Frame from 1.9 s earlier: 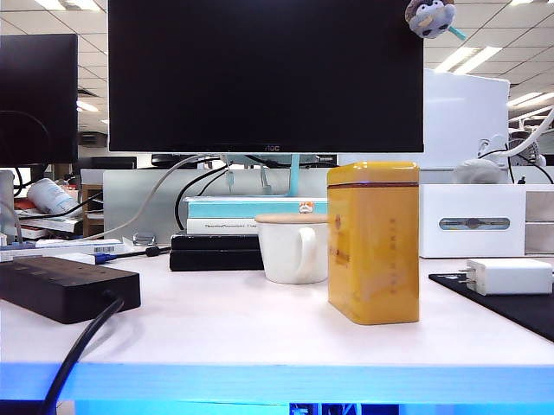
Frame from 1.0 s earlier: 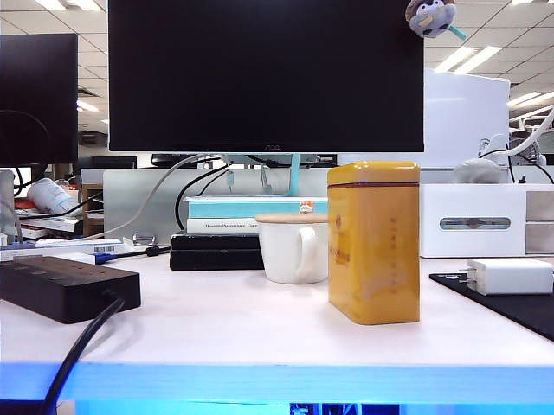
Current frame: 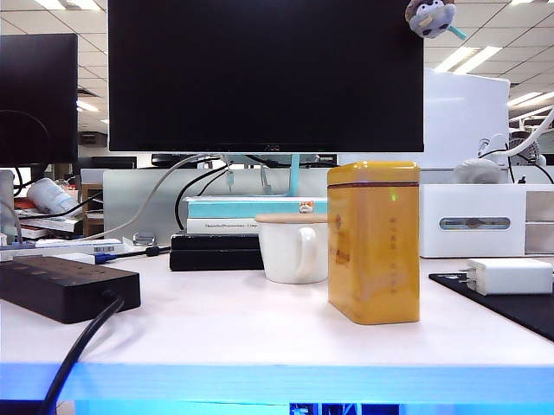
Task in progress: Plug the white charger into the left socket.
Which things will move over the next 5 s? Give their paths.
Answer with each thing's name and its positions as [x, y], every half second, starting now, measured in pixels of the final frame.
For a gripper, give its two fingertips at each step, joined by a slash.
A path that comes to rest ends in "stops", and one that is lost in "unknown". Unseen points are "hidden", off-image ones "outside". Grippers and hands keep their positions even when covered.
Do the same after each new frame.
white charger: [509, 277] [509, 277] [509, 277] [510, 277] [483, 166] hidden hidden hidden hidden hidden hidden
white charging cable: hidden hidden hidden hidden hidden hidden [171, 198] [170, 199] [79, 196] hidden [88, 203]
robot's right gripper: outside [520, 197]/[527, 177] [535, 285]/[514, 256] [518, 300]/[508, 286] [489, 210]/[492, 198] outside outside outside outside outside outside

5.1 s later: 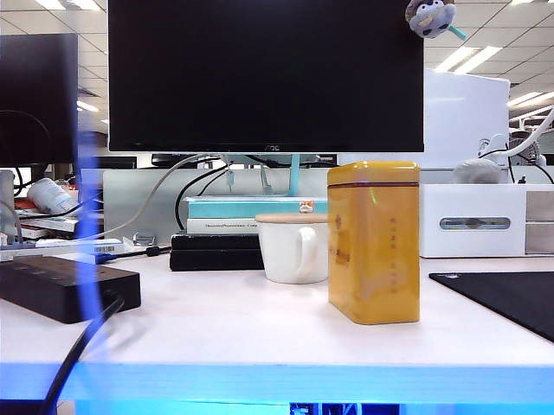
white charging cable: [88, 203] [19, 181] hidden [25, 187] [5, 121] hidden [92, 206] [43, 206] hidden [44, 206] hidden

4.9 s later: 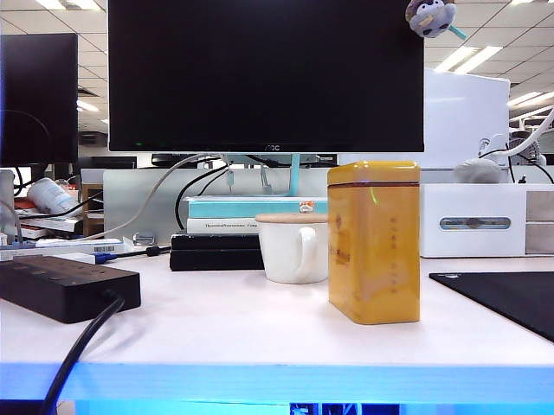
white charging cable: hidden hidden hidden hidden hidden hidden hidden hidden hidden [6, 124] [53, 191]
robot's left gripper: outside outside outside outside outside outside outside outside outside outside [56, 18]/[106, 21]

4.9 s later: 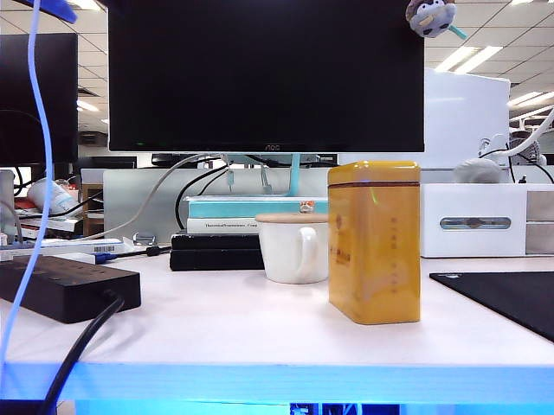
white charger: hidden hidden hidden hidden [109, 28] [96, 147] [84, 204] [89, 219] [80, 188] [76, 201] [77, 213]
white charging cable: [48, 190] [92, 197] [182, 201] [178, 211] [42, 178] [88, 237] [111, 261] [114, 264] [102, 255] [103, 258] [106, 259]
robot's left gripper: [71, 18]/[122, 15] outside/[11, 27] outside/[6, 22] outside outside outside outside outside outside stops
robot's right gripper: outside outside outside outside [97, 8]/[128, 41] [65, 134]/[104, 150] [63, 190]/[101, 199] [67, 208]/[105, 215] [60, 174]/[98, 182] [55, 180]/[93, 187] [42, 207]/[83, 212]

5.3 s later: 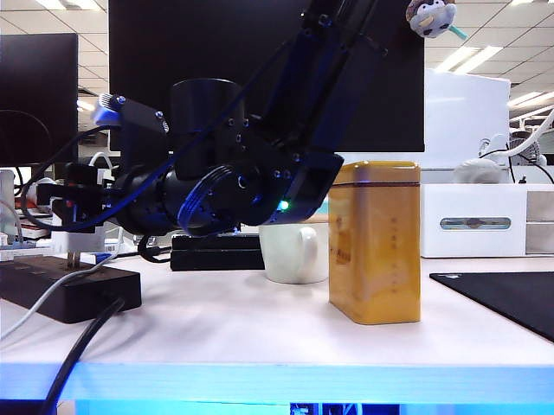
white charger: [78, 218] [70, 223] [68, 226] [65, 228] [55, 229] [53, 230] [51, 230] [49, 230] [47, 232] stops
black power strip: [62, 288] [62, 288] [61, 288] [59, 289] [53, 290] [51, 291] stops
white charging cable: [107, 259] [106, 261] [105, 261] [103, 262] [98, 263] stops
robot's left gripper: outside outside outside [37, 38]/[38, 38] [30, 122]/[31, 122] [66, 156]/[66, 155] [46, 177]/[46, 177] [42, 193]/[42, 192] [42, 197]/[42, 197] [45, 203]/[46, 203] [44, 210]/[45, 209]
robot's right gripper: [58, 206]/[97, 210] [51, 212]/[90, 217] [43, 220]/[84, 224] [35, 220]/[77, 223] [25, 219]/[67, 223] [22, 219]/[65, 222] [20, 219]/[63, 222] [19, 218]/[62, 221] [12, 222]/[56, 220] [14, 224]/[57, 224] [6, 226]/[52, 225]

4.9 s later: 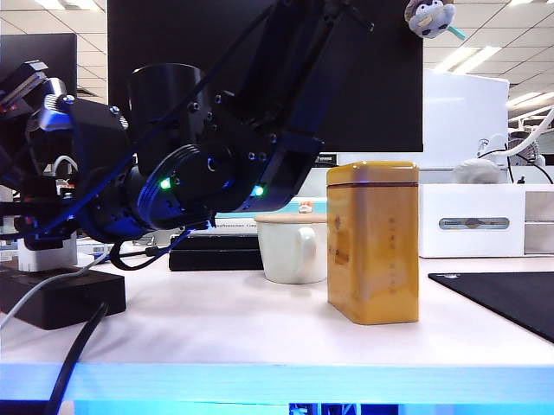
white charging cable: [94, 264] [95, 263] [95, 263] [96, 262] [98, 261] [101, 259] stops
robot's left gripper: [46, 209]/[46, 209] [42, 213]/[43, 212] [38, 215]/[38, 214] [32, 217]/[33, 217] stops
robot's right gripper: [8, 226]/[51, 225] outside/[52, 225] [4, 228]/[48, 226] [1, 230]/[48, 227] outside/[50, 218] [9, 216]/[62, 215] [25, 211]/[74, 208] [56, 180]/[93, 180] [60, 188]/[63, 188] [47, 198]/[51, 198] [48, 204]/[52, 204]

